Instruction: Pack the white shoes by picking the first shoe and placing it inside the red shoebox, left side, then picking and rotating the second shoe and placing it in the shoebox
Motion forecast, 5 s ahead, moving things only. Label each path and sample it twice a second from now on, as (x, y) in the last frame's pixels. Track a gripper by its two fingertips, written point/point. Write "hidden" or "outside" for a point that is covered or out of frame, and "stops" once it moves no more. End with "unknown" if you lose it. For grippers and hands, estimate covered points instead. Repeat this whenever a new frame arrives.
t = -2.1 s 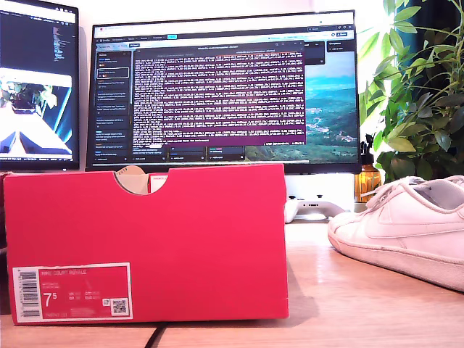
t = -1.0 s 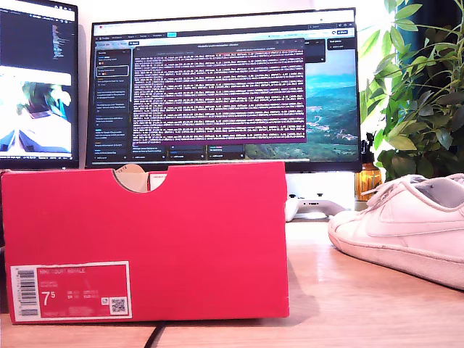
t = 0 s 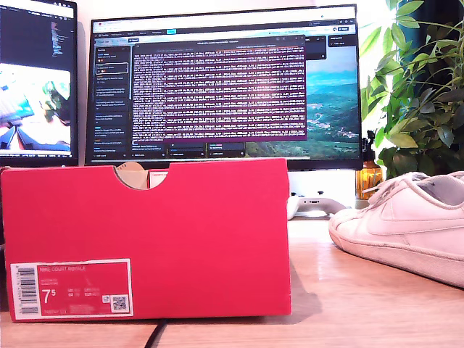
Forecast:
white sneaker: (412, 229) (412, 229) (412, 229) (412, 229) (411, 225) (414, 214) (359, 157) (266, 70) (219, 92) (183, 142) (146, 192)
right gripper: outside outside (430, 119)/(455, 123) (427, 201)/(459, 205) (420, 228)/(438, 218) (390, 215)/(405, 207) (331, 155)/(344, 152) (251, 63)/(264, 68) (208, 82)/(221, 88) (174, 128)/(186, 134) (140, 174)/(152, 181)

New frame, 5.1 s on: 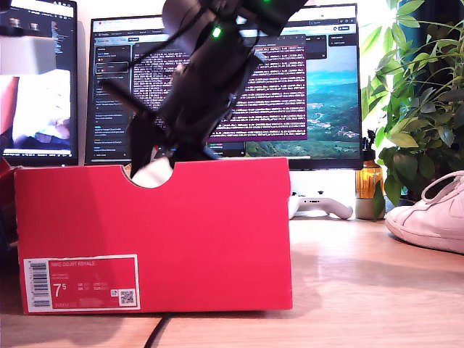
white sneaker: (139, 202) (134, 210) stops
white sneaker: (441, 217) (441, 217) (441, 217) (441, 217) (441, 217) (441, 217) (441, 217) (441, 217) (441, 217) (434, 213) (415, 179)
right gripper: (133, 183)/(145, 190) (119, 176)/(143, 192) (154, 149)/(190, 166) (243, 129)/(280, 140) (331, 138)/(371, 139) (368, 110)/(416, 112) outside outside outside outside outside

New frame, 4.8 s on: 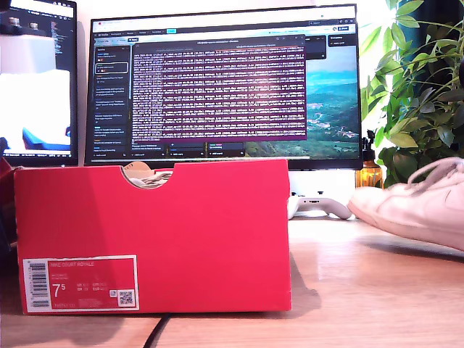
white sneaker: (424, 207) (401, 137) (355, 46) (289, 30) (243, 100) (221, 117) (236, 170) (239, 178) hidden hidden hidden
right gripper: outside outside (400, 48)/(410, 46) (308, 22)/(318, 23) (267, 87)/(274, 90) (246, 109)/(254, 112) (239, 154)/(246, 157) (238, 159)/(246, 161) (221, 143)/(232, 139) (229, 130)/(238, 125) (263, 139)/(272, 133)

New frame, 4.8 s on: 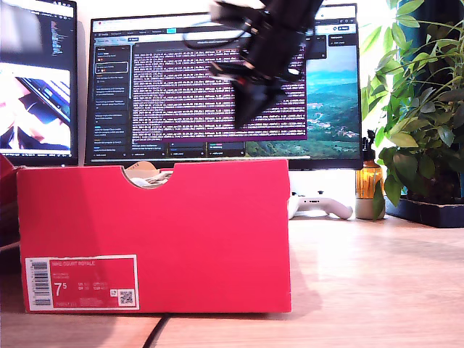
right gripper: (236, 129)/(245, 123) (303, 155)/(312, 149) (370, 181)/(380, 174) (397, 153)/(410, 152) (413, 136)/(428, 139) outside outside outside outside outside outside

